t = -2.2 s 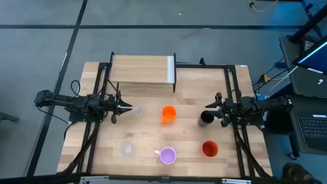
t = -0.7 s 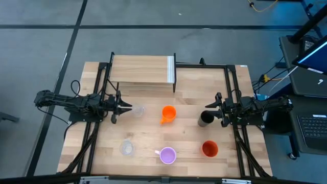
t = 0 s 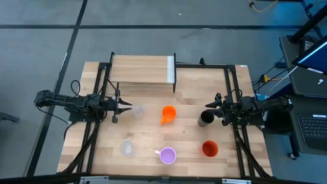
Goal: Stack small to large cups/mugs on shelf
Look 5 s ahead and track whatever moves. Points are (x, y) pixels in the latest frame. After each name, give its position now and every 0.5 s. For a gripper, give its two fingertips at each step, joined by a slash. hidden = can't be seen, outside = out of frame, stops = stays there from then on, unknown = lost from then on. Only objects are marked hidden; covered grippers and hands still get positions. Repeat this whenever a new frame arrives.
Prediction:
robot's left gripper: (133, 105)/(132, 108) (132, 102)/(131, 105) (131, 99)/(131, 102) (129, 89)/(130, 92) (134, 85)/(136, 92) (138, 88)/(140, 94) (135, 94)/(138, 99) (135, 97)/(139, 102) (137, 100)/(140, 104) (129, 102)/(134, 106) (129, 103)/(133, 106)
robot's right gripper: (206, 110)/(205, 106) (208, 109)/(207, 105) (220, 98)/(219, 89) (218, 98)/(219, 90) (212, 107)/(214, 100) (209, 112)/(212, 104) stops

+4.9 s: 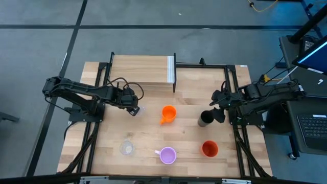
clear plastic cup: (138, 111) (138, 111) hidden hidden hidden (124, 60) stops
robot's left gripper: (129, 103)/(133, 106) (130, 105)/(134, 108) (131, 106)/(134, 109) (133, 108)/(133, 108) (129, 85)/(129, 85) (118, 57)/(118, 57) (120, 56)/(120, 56) (117, 55)/(118, 56) (115, 51)/(117, 53) (122, 53)/(125, 54) (119, 70)/(121, 72)

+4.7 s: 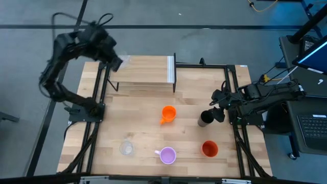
robot's left gripper: (120, 59)/(123, 61) (121, 77)/(122, 81) (119, 115)/(120, 120) (127, 133)/(127, 138) (124, 138)/(125, 143) (123, 140)/(126, 145) (123, 141)/(125, 146) (125, 140)/(125, 145) (130, 134)/(128, 139) (134, 130)/(132, 136) (124, 131)/(126, 136)

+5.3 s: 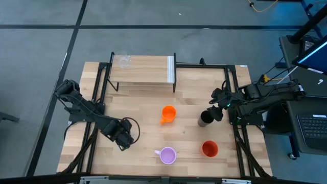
clear plastic mug: hidden hidden hidden hidden (134, 80) (127, 72) (121, 76) (122, 74) stops
robot's left gripper: (119, 134)/(122, 139) (120, 133)/(123, 137) (123, 133)/(124, 134) (125, 116)/(125, 116) (130, 74)/(130, 75) (124, 65)/(124, 65) (117, 72)/(117, 72) (118, 69)/(118, 69) (118, 67)/(118, 68) (118, 66)/(119, 68) (118, 60)/(119, 63)

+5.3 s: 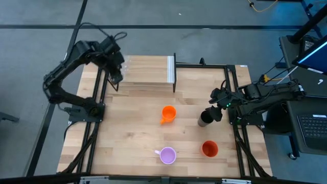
robot's left gripper: (121, 74)/(122, 77) (116, 86)/(117, 88) (118, 79)/(119, 82) (120, 76)/(121, 78) (121, 85)/(122, 88) (129, 103)/(130, 105) (137, 112)/(137, 115) stops
robot's right gripper: (206, 110)/(209, 102) (206, 110)/(209, 102) (206, 110)/(209, 102) (206, 110)/(209, 102) (205, 110)/(209, 102) (197, 107)/(199, 100) (185, 111)/(187, 102) (174, 114)/(175, 105) (170, 119)/(170, 110) (169, 121)/(168, 113) (169, 128)/(168, 119)

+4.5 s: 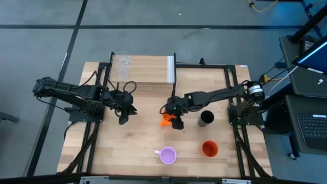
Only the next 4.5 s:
orange mug: (168, 116) (168, 118) (168, 119) (168, 119) (169, 119) (170, 126) (171, 128) stops
robot's right gripper: (169, 121)/(168, 113) (169, 128)/(168, 119) (169, 127)/(168, 119) (169, 123)/(169, 123) (172, 124)/(171, 124) (177, 127)/(177, 127) (179, 132)/(177, 131) stops

